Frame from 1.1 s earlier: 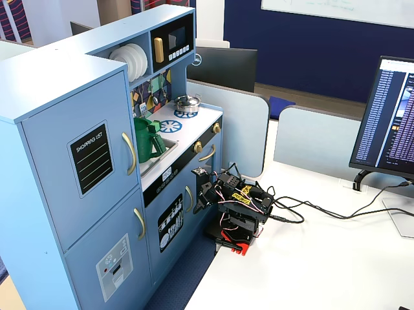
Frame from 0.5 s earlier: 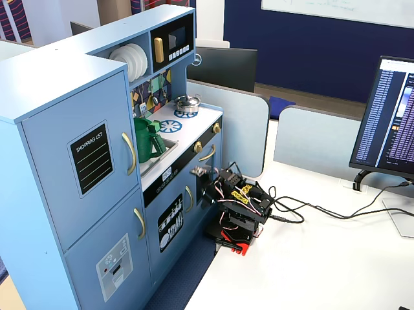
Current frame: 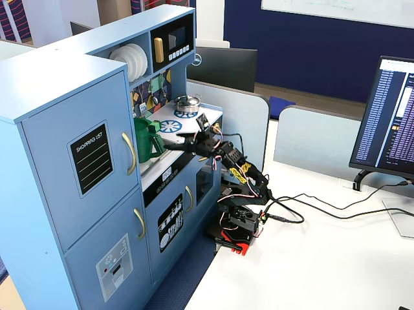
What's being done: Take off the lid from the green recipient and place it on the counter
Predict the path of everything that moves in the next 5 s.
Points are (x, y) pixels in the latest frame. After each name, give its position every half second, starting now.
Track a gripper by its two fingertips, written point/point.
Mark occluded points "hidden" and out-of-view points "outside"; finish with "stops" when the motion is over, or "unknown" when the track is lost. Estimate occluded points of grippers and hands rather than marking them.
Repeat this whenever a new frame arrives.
green lid: (143, 124) (143, 124) (143, 124) (143, 124) (143, 124) (148, 112) (179, 106) (176, 124) (175, 132) stops
black robot gripper: (164, 147)/(177, 135) (154, 138)/(167, 123) (150, 135)/(162, 121) (148, 132)/(158, 121) (147, 129)/(154, 121) (151, 116)/(159, 109) (183, 111)/(190, 107) (177, 123)/(189, 119) (180, 135)/(193, 129) (193, 161)/(198, 156) (196, 190)/(199, 187)

